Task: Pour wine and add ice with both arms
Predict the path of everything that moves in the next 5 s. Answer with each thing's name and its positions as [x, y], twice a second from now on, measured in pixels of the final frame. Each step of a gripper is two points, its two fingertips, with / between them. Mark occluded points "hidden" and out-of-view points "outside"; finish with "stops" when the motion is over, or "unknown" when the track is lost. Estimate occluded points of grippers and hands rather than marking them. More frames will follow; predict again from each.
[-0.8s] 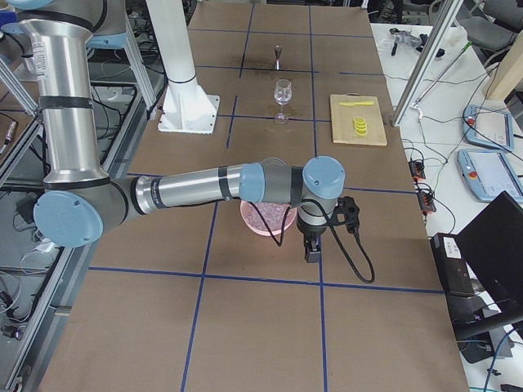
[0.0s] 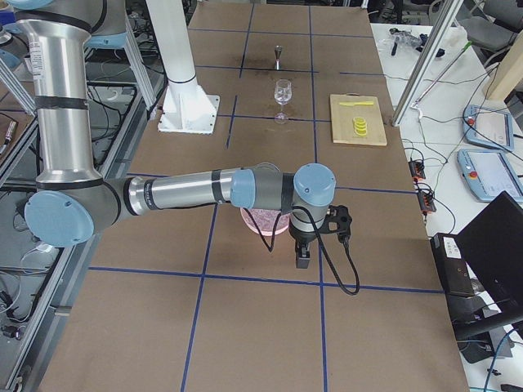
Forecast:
robot's right gripper: [299, 233]/[299, 262] [289, 245]/[289, 274] [285, 252]/[285, 282] [287, 250]/[288, 280] [289, 247]/[291, 277] stops

